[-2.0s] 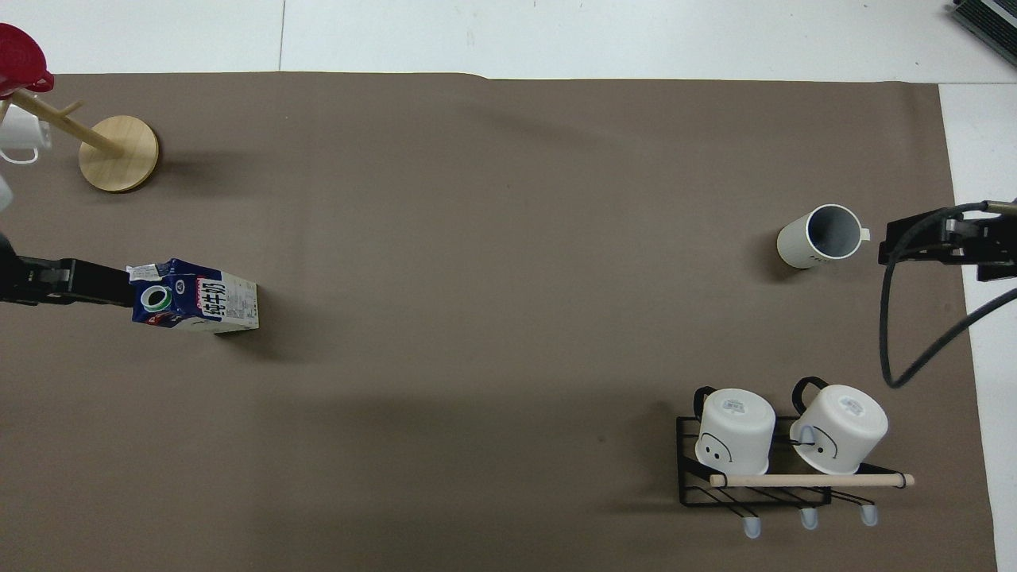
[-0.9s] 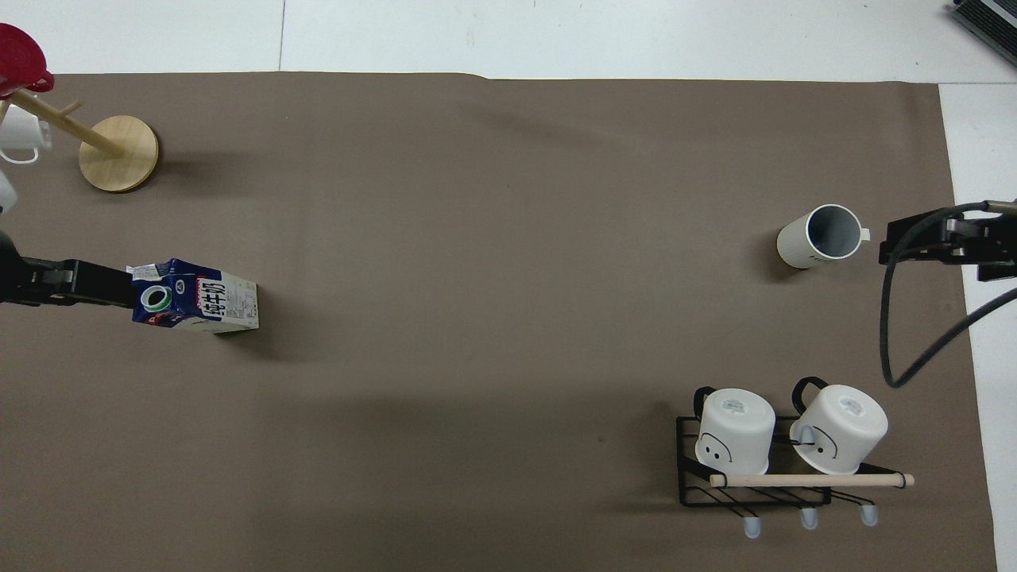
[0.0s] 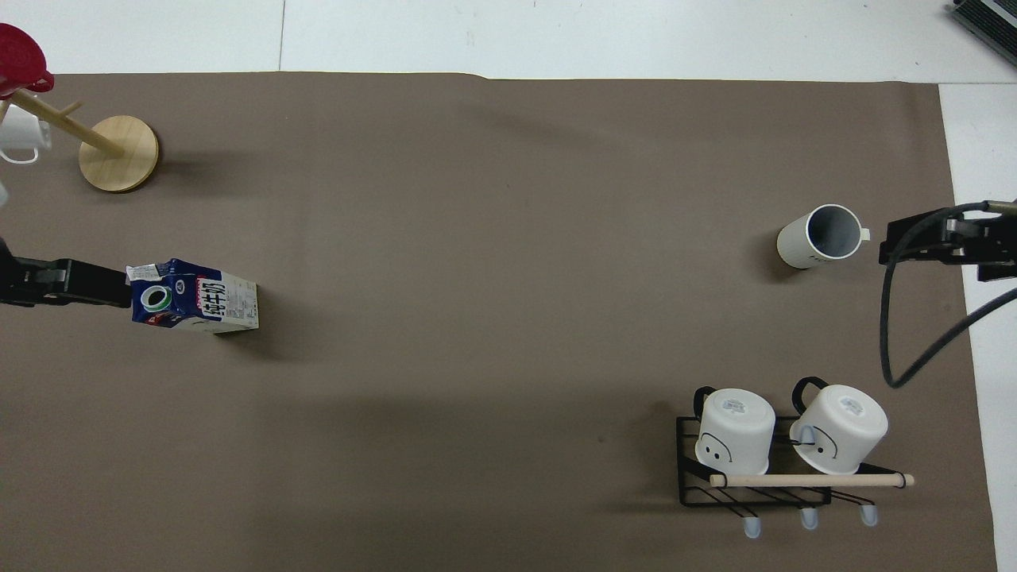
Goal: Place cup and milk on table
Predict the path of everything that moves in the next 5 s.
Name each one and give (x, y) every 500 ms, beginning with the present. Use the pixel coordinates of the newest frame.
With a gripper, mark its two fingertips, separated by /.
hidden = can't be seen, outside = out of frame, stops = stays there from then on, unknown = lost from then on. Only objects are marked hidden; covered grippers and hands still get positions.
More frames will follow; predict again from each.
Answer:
robot's left gripper: (121, 295)/(30, 295) (121, 295)/(30, 295) (117, 295)/(26, 297) (132, 304)/(45, 306) (149, 305)/(66, 307) (149, 306)/(66, 308) (144, 302)/(60, 304) (128, 293)/(40, 295) stops
robot's right gripper: (981, 269)/(888, 253) (981, 269)/(888, 253) (981, 269)/(888, 253) (981, 269)/(888, 253) (981, 269)/(888, 253) (984, 259)/(891, 243) (973, 237)/(886, 219) (909, 202)/(835, 193) (850, 200)/(787, 194) (832, 226)/(775, 220) (823, 234)/(776, 230)

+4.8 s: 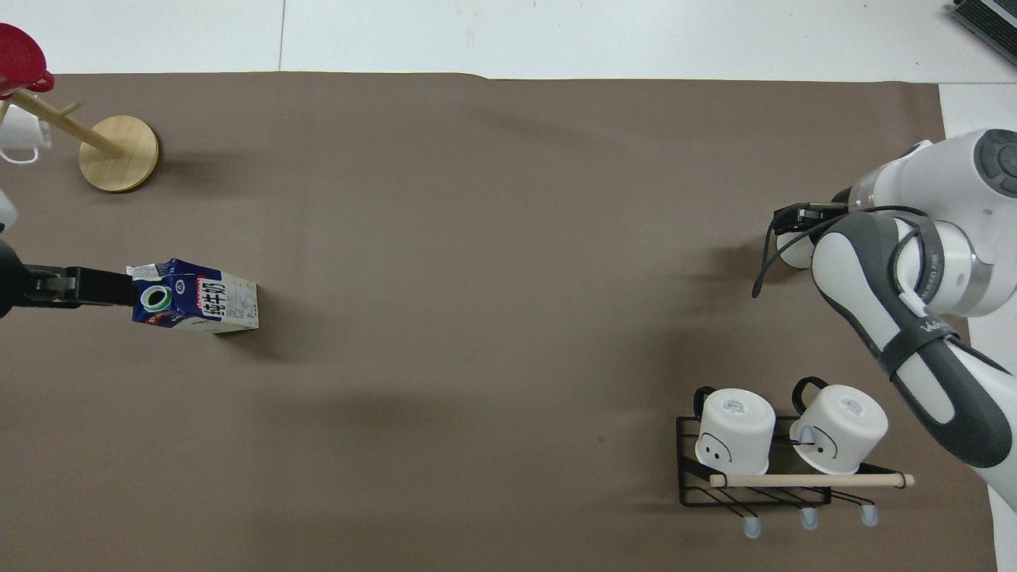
white cup with grey interior: (822, 237) (820, 236) (817, 229) (794, 212) (730, 207) (616, 240) hidden hidden hidden hidden hidden
robot's left gripper: (128, 293)/(40, 295) (128, 293)/(40, 295) (128, 293)/(40, 295) (128, 293)/(40, 295) (128, 293)/(40, 295) (128, 293)/(40, 295) (125, 291)/(36, 293) (123, 292)/(34, 293) (133, 295)/(46, 297) (174, 292)/(97, 294) (189, 294)/(119, 295)
robot's right gripper: (836, 234)/(780, 228) (803, 233)/(782, 231) (795, 229)/(792, 228) (777, 212)/(774, 211) (705, 198)/(702, 198) (598, 226)/(595, 226) (496, 277)/(493, 276) (478, 276)/(475, 276) (479, 278)/(477, 278) (483, 281)/(481, 281) (495, 283)/(464, 276)

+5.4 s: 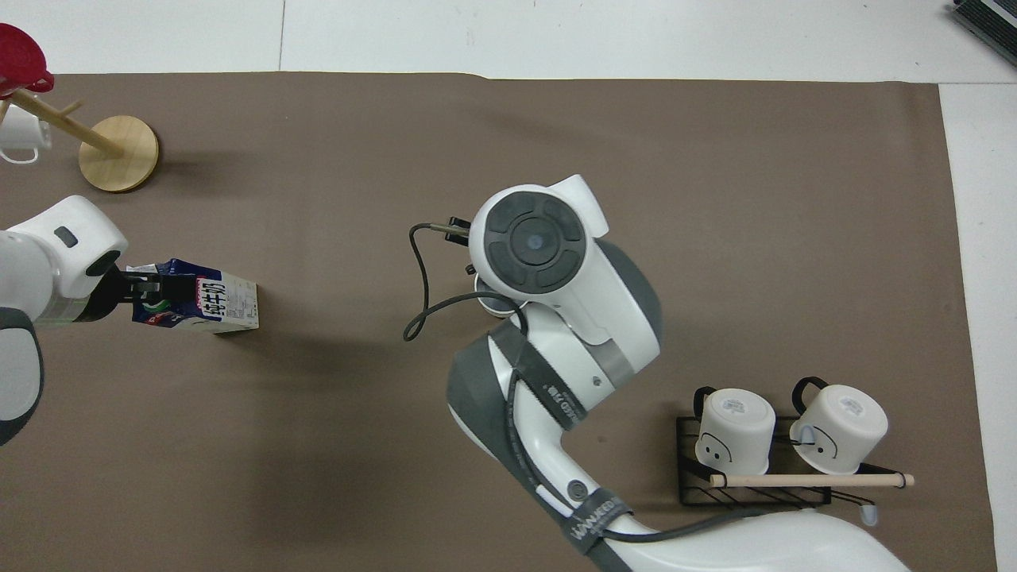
blue and white milk carton: (194, 296) (189, 296) (192, 289) (270, 275) (349, 287) (394, 285) stops
robot's left gripper: (187, 287)/(118, 288) (181, 287)/(142, 287) (181, 280)/(150, 281) (264, 263)/(234, 265) (349, 281)/(319, 284) (397, 273)/(369, 276) (408, 267)/(353, 273) (357, 257)/(281, 262) (213, 263)/(131, 262) (159, 278)/(74, 280) (143, 281)/(57, 284)
robot's right gripper: (533, 256)/(470, 238) (658, 219)/(588, 189) (880, 204)/(798, 180) (1001, 249)/(907, 229) (1015, 264)/(917, 246) stops

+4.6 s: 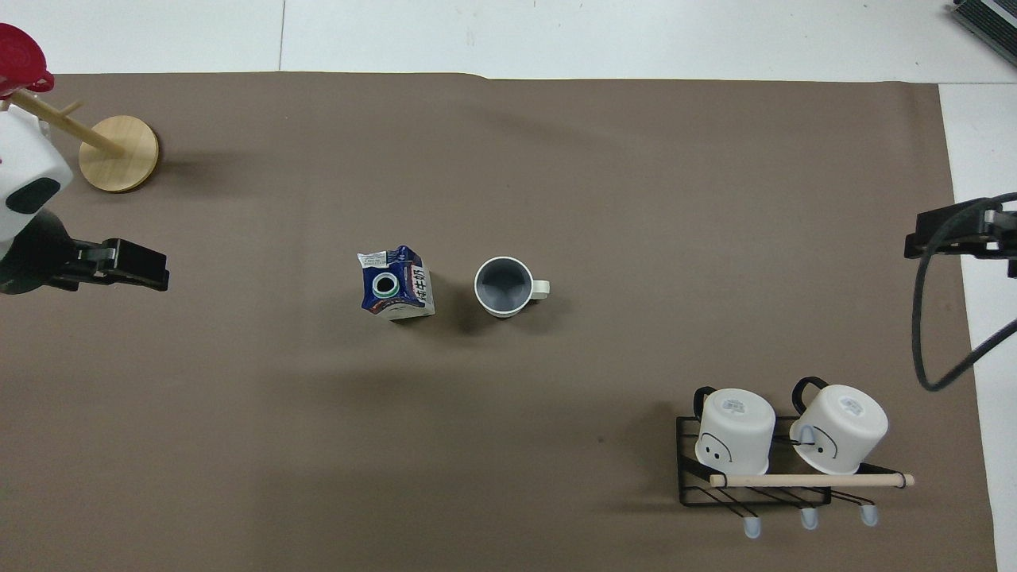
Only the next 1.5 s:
robot's left gripper: (159, 279)/(74, 280) (140, 281)/(53, 284) (127, 289)/(37, 293) (125, 293)/(36, 296)

